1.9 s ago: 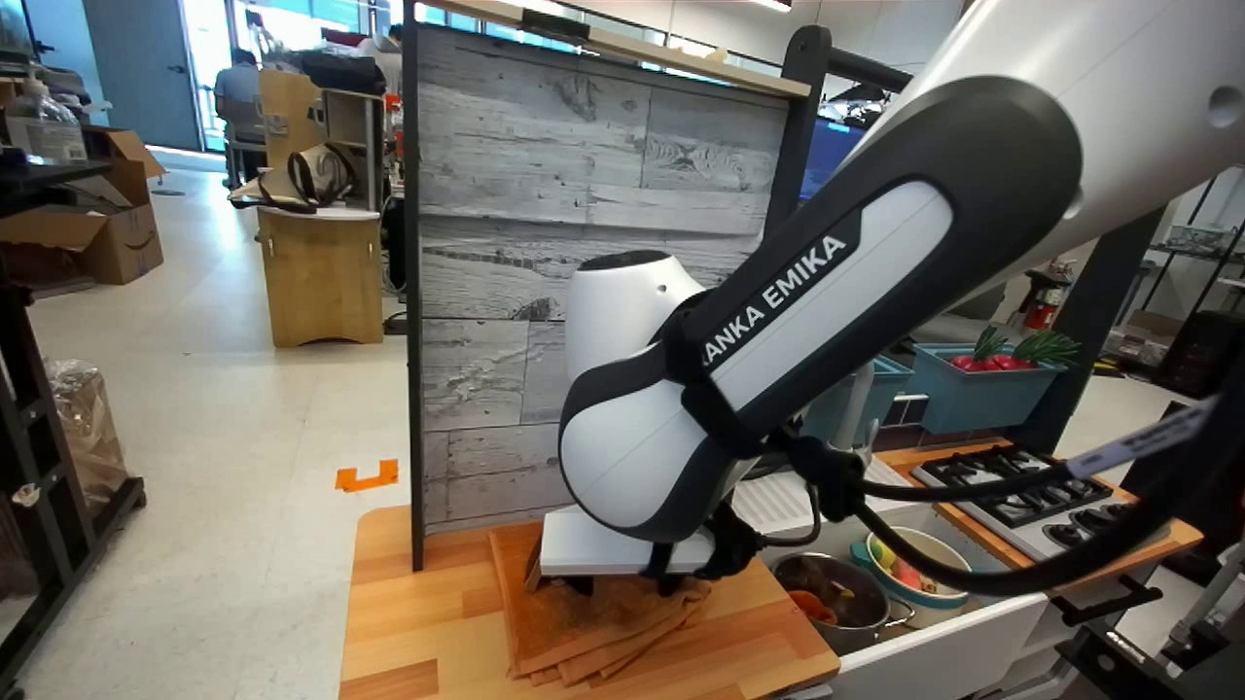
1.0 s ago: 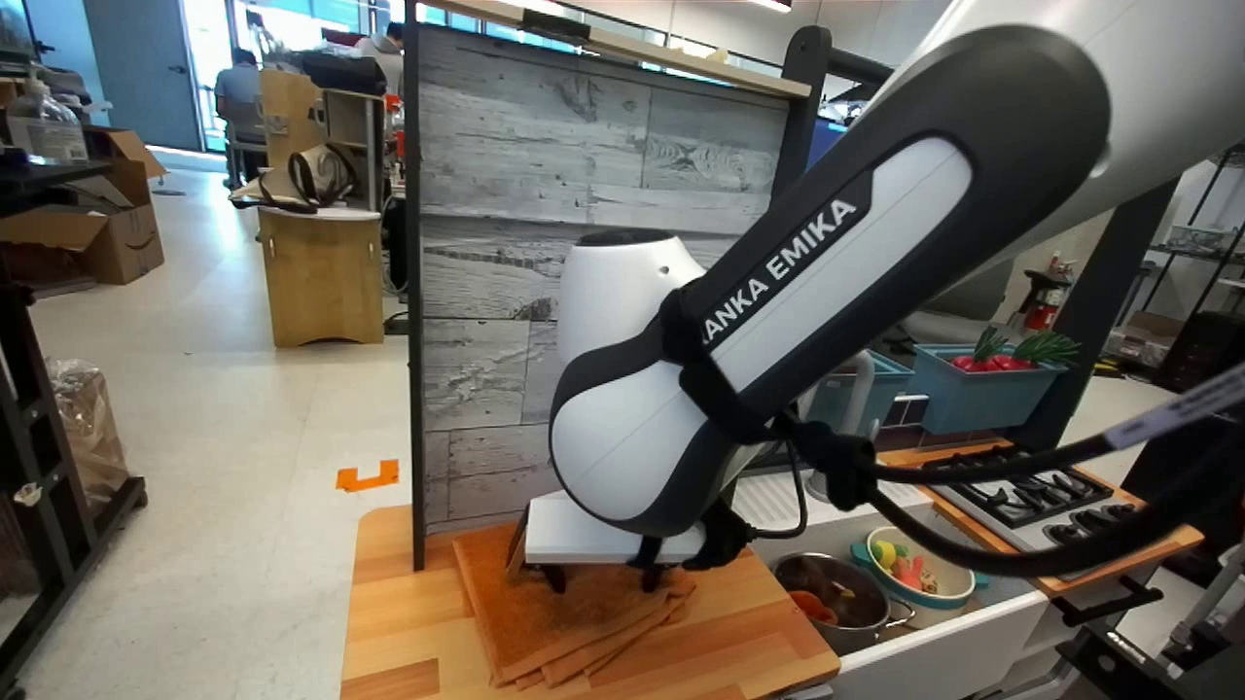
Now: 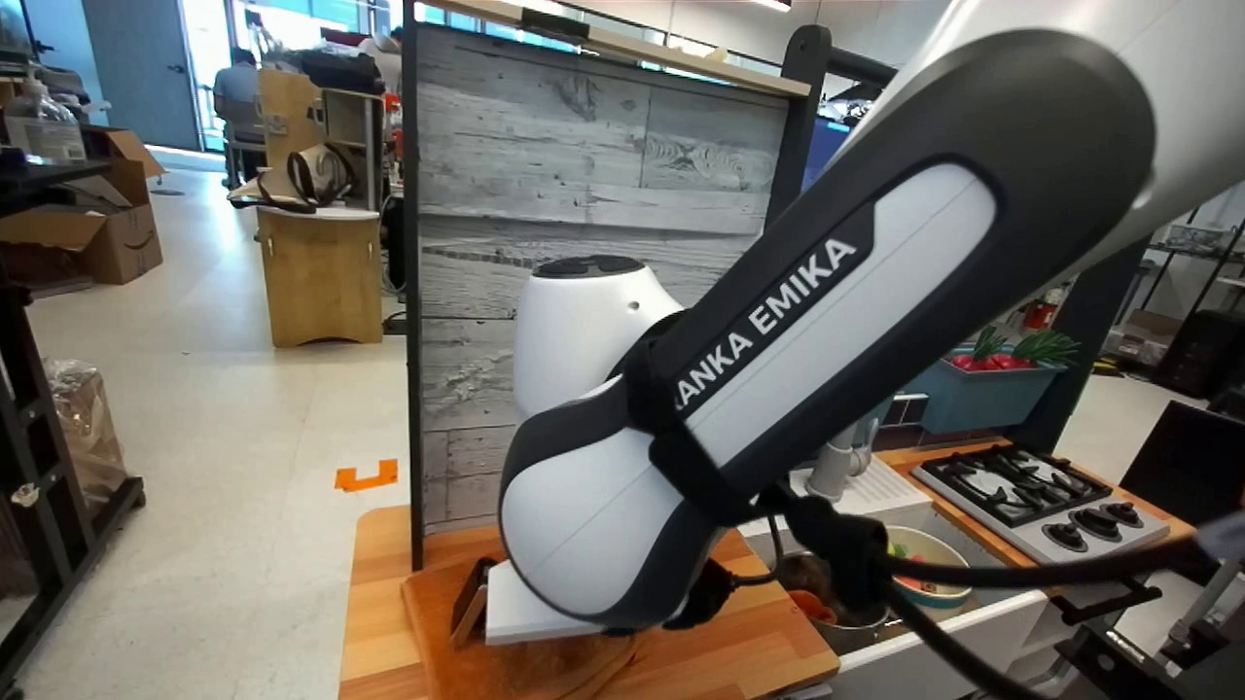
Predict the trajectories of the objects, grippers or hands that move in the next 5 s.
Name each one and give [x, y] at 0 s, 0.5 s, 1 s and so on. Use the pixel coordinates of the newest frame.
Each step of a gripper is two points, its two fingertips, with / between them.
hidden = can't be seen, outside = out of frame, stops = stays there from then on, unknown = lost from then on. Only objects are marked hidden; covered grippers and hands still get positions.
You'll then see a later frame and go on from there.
orange cloth: [521, 644] [523, 669] [658, 608] [623, 643] [582, 655] [642, 590] [547, 630] [529, 632] [626, 572] [551, 630] [566, 628]
gripper: [615, 636]/[518, 652] [614, 665]/[512, 694] [794, 554]/[716, 559] [732, 592]/[649, 615] [651, 627]/[558, 660] [758, 542]/[684, 551] [633, 587]/[546, 607] [645, 582]/[561, 592] [704, 547]/[628, 553] [587, 622]/[491, 654] [679, 574]/[596, 589]

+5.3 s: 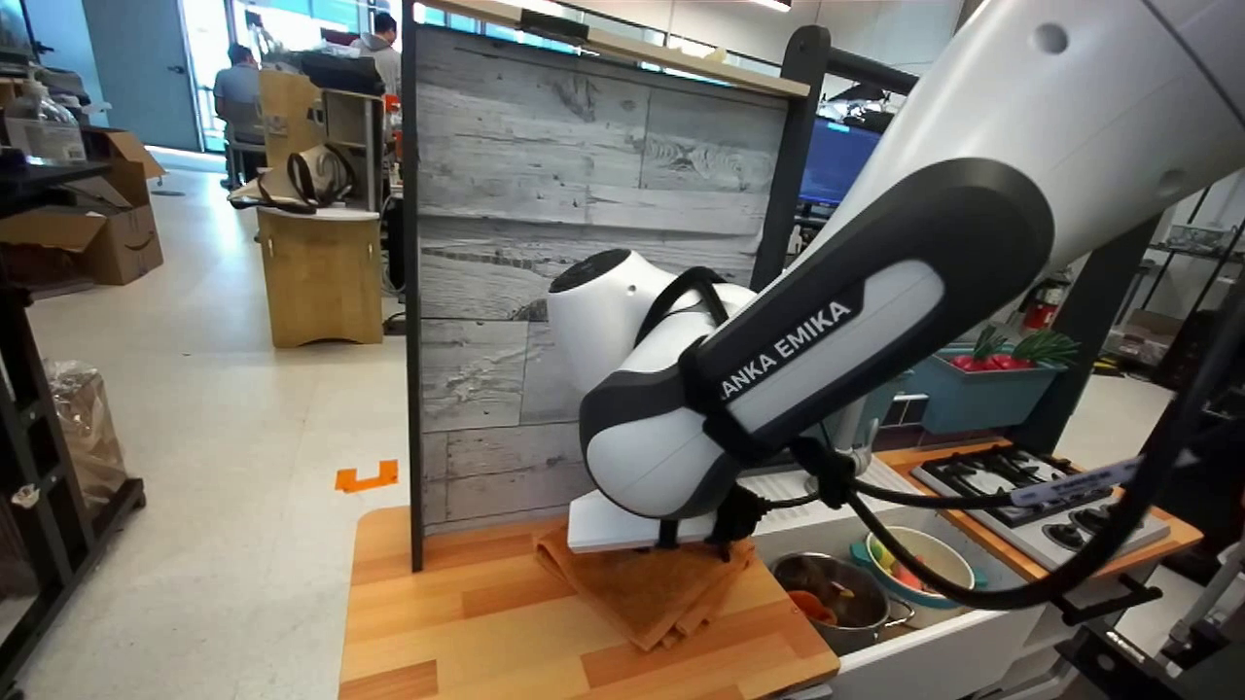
orange cloth: [646, 577] [555, 629] [444, 696] [489, 669] [533, 643] [565, 622] [596, 602] [624, 594] [649, 600] [673, 606] [629, 643]
gripper: [724, 552]/[647, 562] [630, 602]/[540, 631] [588, 651]/[486, 683] [717, 565]/[638, 572] [607, 624]/[511, 646] [621, 623]/[527, 642] [739, 544]/[664, 550] [611, 612]/[518, 633] [618, 635]/[522, 654] [780, 559]/[702, 569] [681, 634]/[587, 657]

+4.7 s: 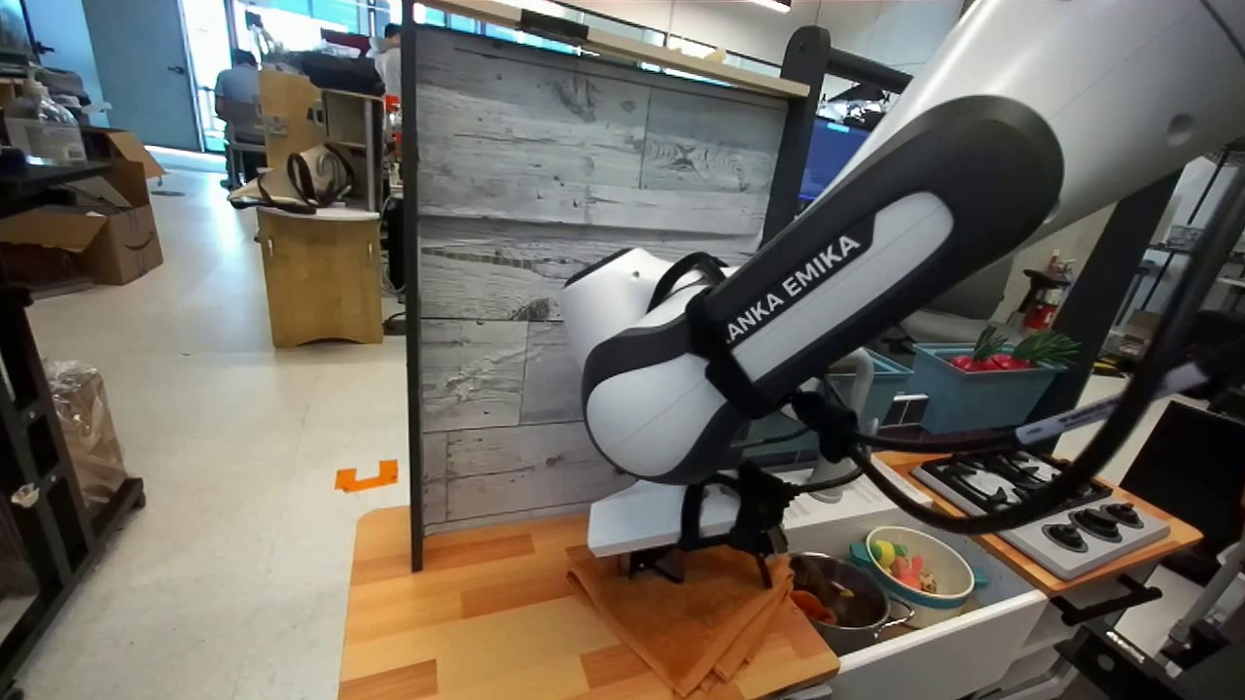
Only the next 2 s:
orange cloth: [685, 609] [580, 673] [669, 640] [677, 620] [564, 644]
gripper: [768, 577]/[686, 594] [631, 672]/outside [757, 612]/[669, 623] [763, 611]/[675, 611] [667, 630]/[574, 626]

